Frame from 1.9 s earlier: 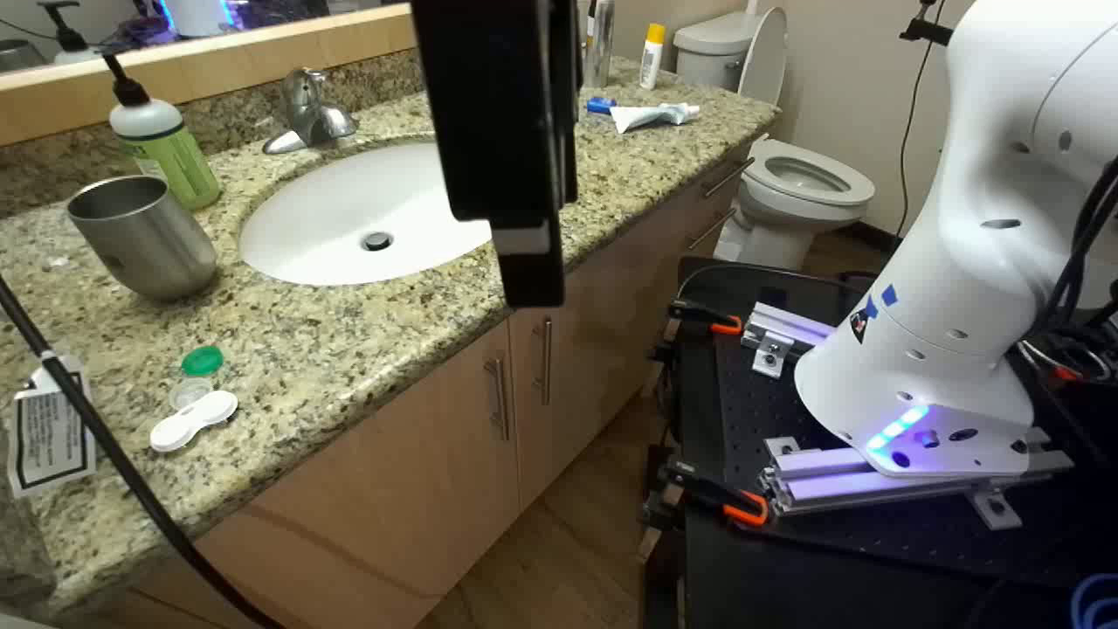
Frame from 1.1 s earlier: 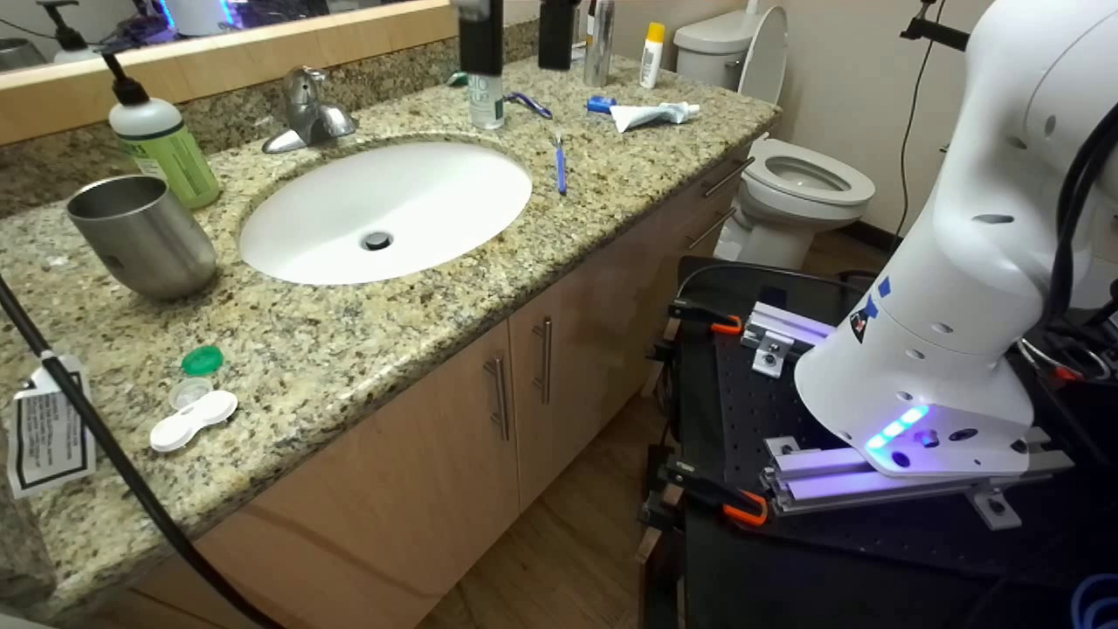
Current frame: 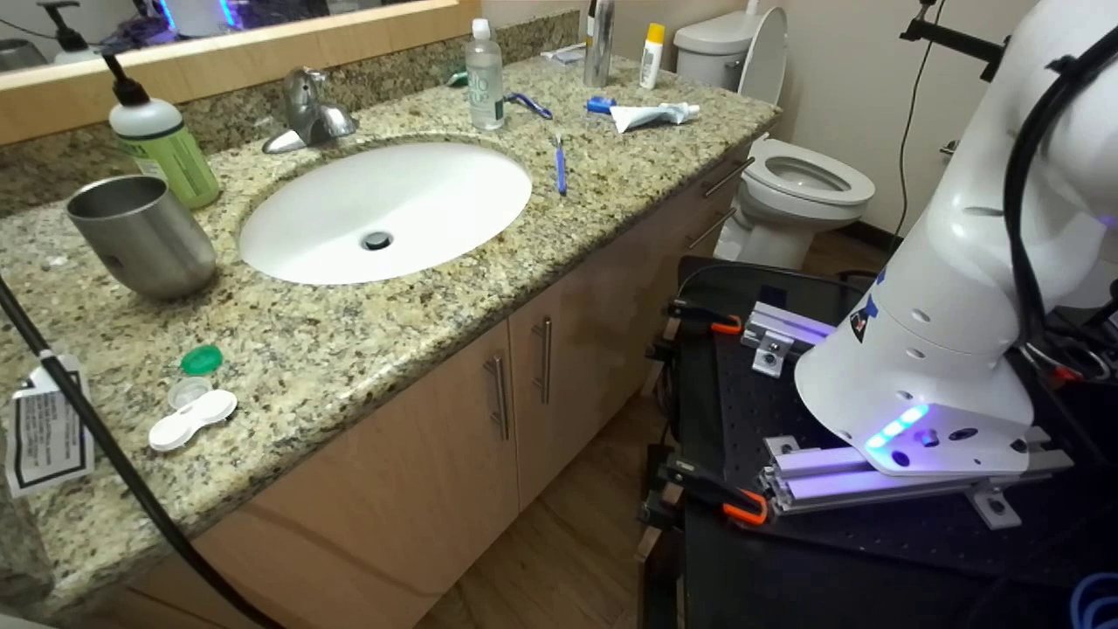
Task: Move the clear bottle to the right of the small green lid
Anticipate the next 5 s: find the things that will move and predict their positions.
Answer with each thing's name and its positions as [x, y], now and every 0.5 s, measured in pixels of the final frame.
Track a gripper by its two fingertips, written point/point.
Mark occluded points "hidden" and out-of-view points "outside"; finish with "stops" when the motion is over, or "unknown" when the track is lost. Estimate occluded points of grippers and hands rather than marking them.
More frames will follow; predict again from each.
gripper: outside outside outside outside outside outside [521, 19]/[467, 6] [518, 39]/[465, 28] [515, 45]/[463, 35] [520, 63]/[470, 57] [510, 67]/[473, 63]

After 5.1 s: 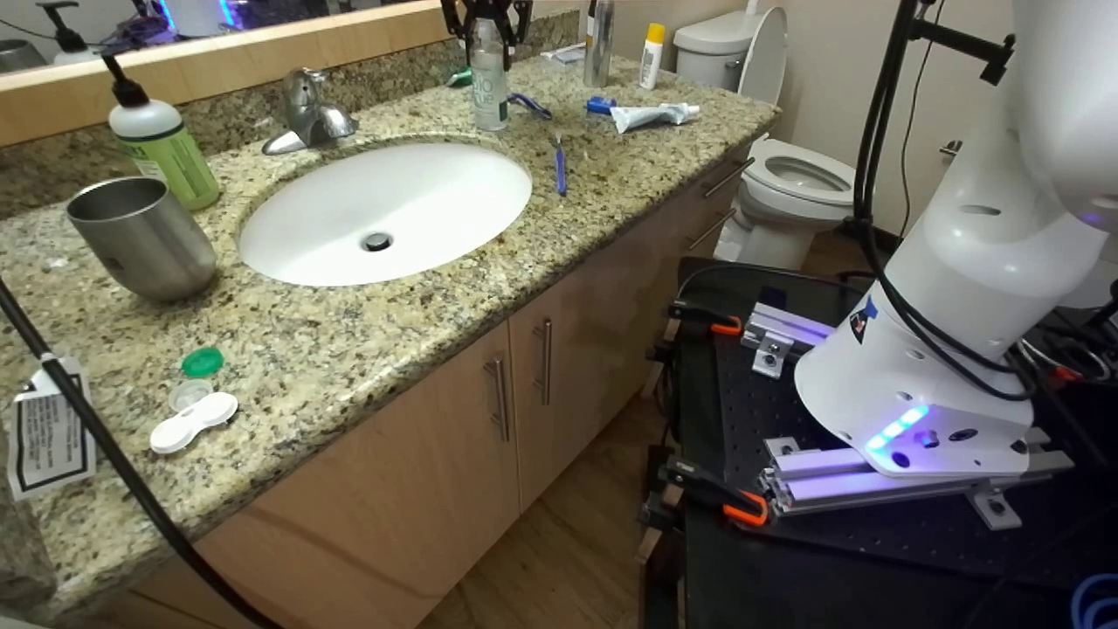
clear bottle with white cap: [489, 79] [487, 88] [485, 98] [457, 107] [411, 117] [372, 88] [351, 86] [301, 104] [332, 145] [299, 199] [266, 253]
gripper: [507, 68]/[475, 64] [504, 61]/[470, 59] [497, 84]/[459, 93] [500, 95]/[462, 105] [427, 111]/[391, 136] [373, 44]/[337, 75] [356, 54]/[324, 89] [277, 60]/[250, 98] [313, 105]/[301, 135] [312, 179]/[308, 215] [240, 256]/[241, 302]

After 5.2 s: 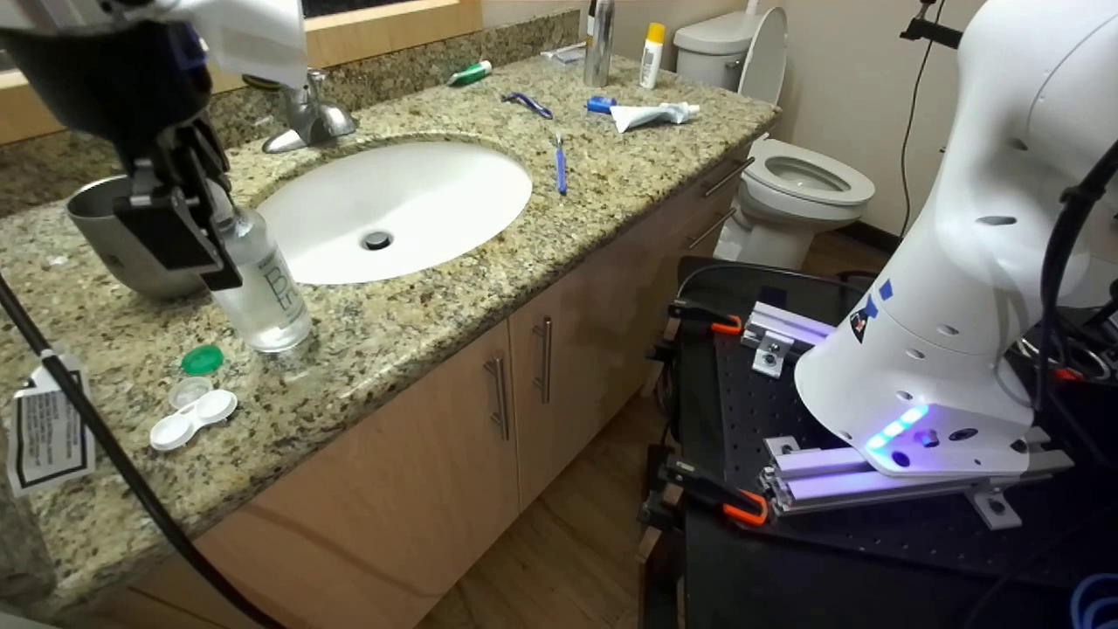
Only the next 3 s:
clear bottle with white cap: [253, 274] [265, 272] [277, 270] [266, 273] [236, 302] [229, 304] [255, 301]
gripper: [229, 233]/[226, 278] [292, 230]/[288, 267] [297, 238]/[296, 276] [241, 234]/[238, 279] [216, 259]/[195, 302] [213, 262]/[184, 306] [263, 234]/[231, 306]

